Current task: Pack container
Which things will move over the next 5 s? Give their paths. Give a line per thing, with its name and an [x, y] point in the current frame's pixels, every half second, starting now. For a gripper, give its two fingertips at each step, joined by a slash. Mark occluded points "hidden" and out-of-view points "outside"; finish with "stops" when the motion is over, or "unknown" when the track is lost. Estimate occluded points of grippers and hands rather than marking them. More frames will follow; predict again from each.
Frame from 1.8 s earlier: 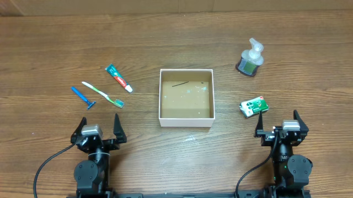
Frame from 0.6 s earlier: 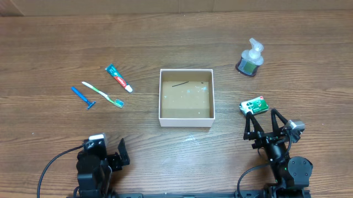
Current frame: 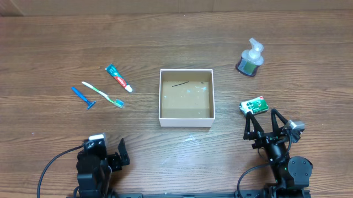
robot's right gripper: [249, 112]/[272, 110] [249, 112]/[272, 110] [249, 112]/[272, 110] [249, 112]/[272, 110] [243, 110]/[265, 110] [244, 74]/[268, 81] [256, 61]/[286, 64] [252, 45]/[280, 46] [245, 45]/[270, 46] [245, 48]/[262, 49] [252, 46]/[256, 46]

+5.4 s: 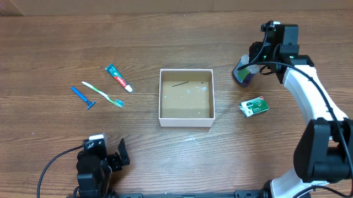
clear pump soap bottle: [247, 69] [229, 59] [181, 70] [180, 74] [174, 76] [172, 78] stops
robot's right gripper: [252, 49]/[256, 49] [234, 29]/[239, 28] [177, 59]/[180, 56] [171, 66]/[174, 62] [164, 68]/[166, 64] [162, 69]/[164, 66] [161, 72]/[163, 68] [156, 70]/[162, 60] [164, 48]/[184, 31] [267, 62]/[295, 77] [257, 88]/[277, 105]

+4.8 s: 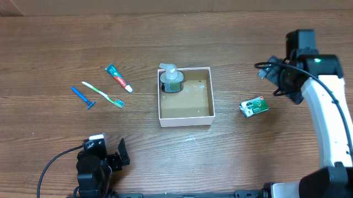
green wrapped soap bar: [254, 107] [254, 107] [254, 107] [254, 107] [254, 107] [249, 96] [238, 73] [213, 87] [197, 93] [195, 89] [195, 89]
robot's right gripper: [265, 75]/[290, 93] [252, 93]/[269, 109] [250, 100]/[263, 114] [249, 99]/[262, 113] [250, 101]/[258, 109] [250, 106]/[260, 114] [225, 69]/[237, 71] [189, 84]/[200, 82] [191, 87]/[202, 85] stops

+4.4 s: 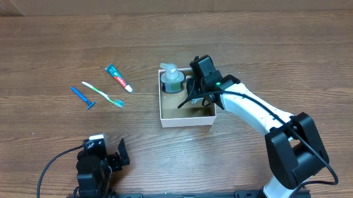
robot's right gripper: [190, 87]/[201, 85] [190, 88]/[202, 86] [191, 90]/[204, 88] [194, 75]/[214, 73] [224, 93]/[246, 96] [224, 107]/[245, 111] [217, 110]/[237, 113] [217, 97]/[240, 101] [260, 53]/[289, 62] [275, 56]/[306, 65] [277, 56]/[309, 65]

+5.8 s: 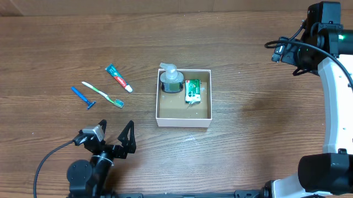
robot's left gripper: [105, 121]/[131, 121] [102, 94]/[131, 93] [107, 78]/[133, 77] [101, 81]/[124, 71] [104, 84]/[125, 73] [107, 90]/[126, 79] [112, 99]/[122, 93] [109, 95]/[120, 91] [106, 88]/[117, 84] [112, 87]/[125, 83] [118, 87]/[120, 87]

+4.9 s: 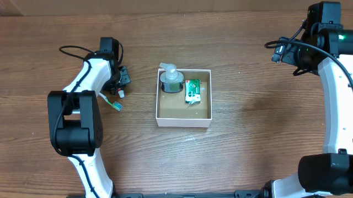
teal and red toothpaste tube: [119, 80] [115, 78] [135, 54] [155, 72] [175, 90] [185, 104] [181, 111] stops
robot's left gripper: [118, 86]/[120, 85] [114, 82]/[116, 81] [140, 59]/[141, 59] [194, 82]/[195, 83] [189, 93]/[190, 94] [177, 104]/[179, 106] [181, 98]/[189, 107] [155, 55]/[172, 63] [82, 77]/[100, 72] [88, 94]/[107, 84] [93, 98]/[107, 86]

